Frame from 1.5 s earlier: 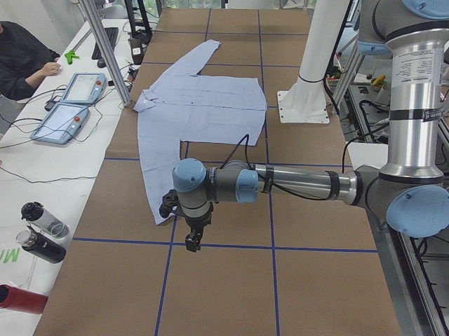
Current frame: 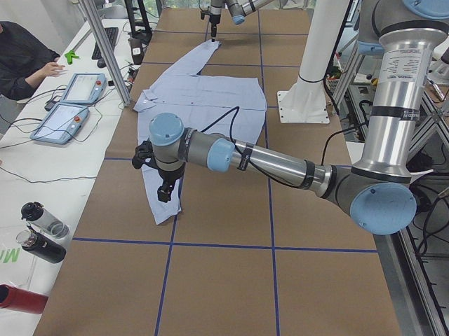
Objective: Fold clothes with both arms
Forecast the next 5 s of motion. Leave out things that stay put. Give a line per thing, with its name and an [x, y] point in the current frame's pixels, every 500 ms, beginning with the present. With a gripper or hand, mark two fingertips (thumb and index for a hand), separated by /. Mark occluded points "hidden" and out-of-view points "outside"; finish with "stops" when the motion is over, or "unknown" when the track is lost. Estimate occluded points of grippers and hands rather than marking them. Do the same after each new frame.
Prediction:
robot's right gripper: [213, 43]/[212, 38] [217, 43]/[216, 39] [218, 46]/[217, 42] [218, 45]/[217, 42] [218, 44]/[217, 41] [218, 44]/[217, 42] [218, 44]/[218, 42] [218, 44]/[218, 43] [217, 43]/[217, 42] [212, 33]/[212, 33] [199, 22]/[199, 22]

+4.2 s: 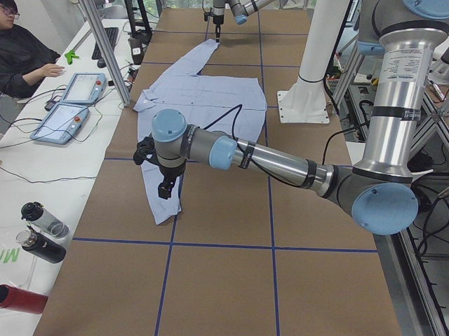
robot's left gripper: [168, 196]/[180, 174] [168, 195]/[179, 173] [167, 195]/[178, 174] [166, 198]/[178, 176] [166, 199]/[177, 177] [166, 199]/[177, 177] [166, 198]/[177, 177] [166, 199]/[177, 177] [166, 199]/[177, 177] [166, 198]/[176, 177] [162, 202]/[172, 180]
robot's right gripper: [215, 41]/[215, 41] [208, 27]/[208, 27] [192, 25]/[192, 25] [183, 43]/[183, 43] [176, 51]/[176, 51] [174, 58]/[173, 58] [174, 71]/[174, 71] [177, 96]/[177, 96] [180, 108]/[178, 105] [182, 112]/[177, 102] [182, 101]/[180, 91]

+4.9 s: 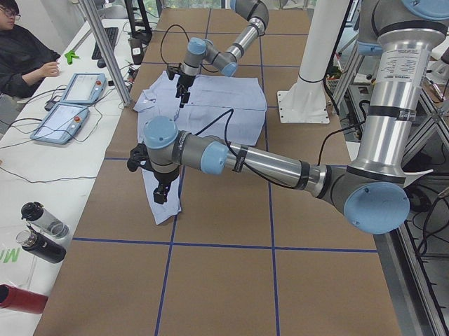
hand on the left: [55, 62]/[59, 66] [57, 63]/[60, 68] [58, 63]/[61, 69] [58, 64]/[61, 70] [57, 64]/[60, 70] [57, 64]/[60, 70] [57, 64]/[60, 69] [56, 64]/[60, 70] [46, 55]/[50, 58] [36, 46]/[41, 47] [30, 43]/[36, 43]
robot's left gripper: [163, 201]/[173, 179] [160, 209]/[167, 188] [157, 225]/[161, 204] [154, 226]/[157, 207] [159, 225]/[161, 206] [166, 226]/[168, 208] stops
robot's right gripper: [181, 105]/[178, 96] [183, 88]/[183, 78] [186, 66]/[187, 57] [191, 51]/[191, 42] stops

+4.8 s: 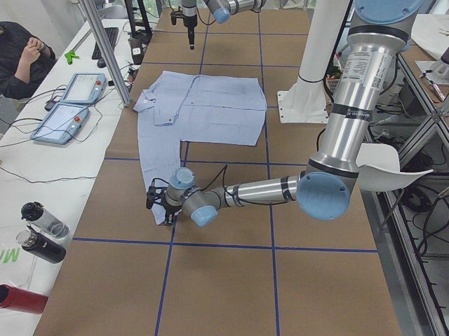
hand on the left: [31, 41]/[37, 41] [30, 44]/[35, 45] [28, 47]/[33, 49] [34, 51]/[39, 55] [41, 56]/[46, 61] [48, 62]/[52, 67] [52, 65]/[56, 71] stops
hand on the right: [36, 42]/[32, 39] [33, 43]/[29, 43] [31, 44]/[27, 46] stops

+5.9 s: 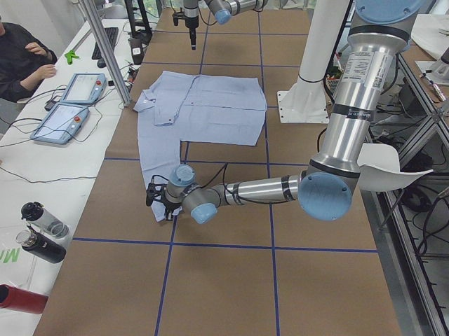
light blue long-sleeved shirt: [191, 121] [193, 119] [194, 117] [198, 112] [200, 109] stops
robot's left gripper: [167, 214]/[167, 214] [165, 194]/[165, 194] [160, 149]/[160, 149] [165, 102]/[165, 101] [174, 73]/[174, 73] [176, 69]/[175, 69] [175, 68]/[175, 68] [174, 66]/[174, 66] [176, 65]/[176, 65] [177, 69]/[177, 69] [185, 73]/[185, 73]
robot's right gripper: [194, 50]/[193, 42] [196, 46]/[195, 38] [202, 42]/[202, 34] [210, 35]/[208, 27] stops

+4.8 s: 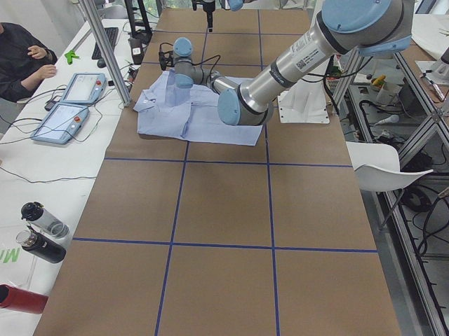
robot's left gripper: [179, 71]/[179, 71] [189, 74]/[189, 74] [191, 76]/[191, 76] [191, 74]/[191, 74] [193, 78]/[192, 64] [195, 92]/[194, 77] [201, 102]/[201, 86] [210, 110]/[209, 93] stops
robot's right gripper: [210, 32]/[210, 24] [210, 32]/[209, 24] [210, 32]/[209, 24] [210, 32]/[209, 24] [210, 33]/[209, 25] [211, 39]/[210, 33] [221, 49]/[221, 45] [236, 65]/[237, 59] [249, 75]/[249, 67] [257, 80]/[256, 71] [258, 81]/[258, 73]

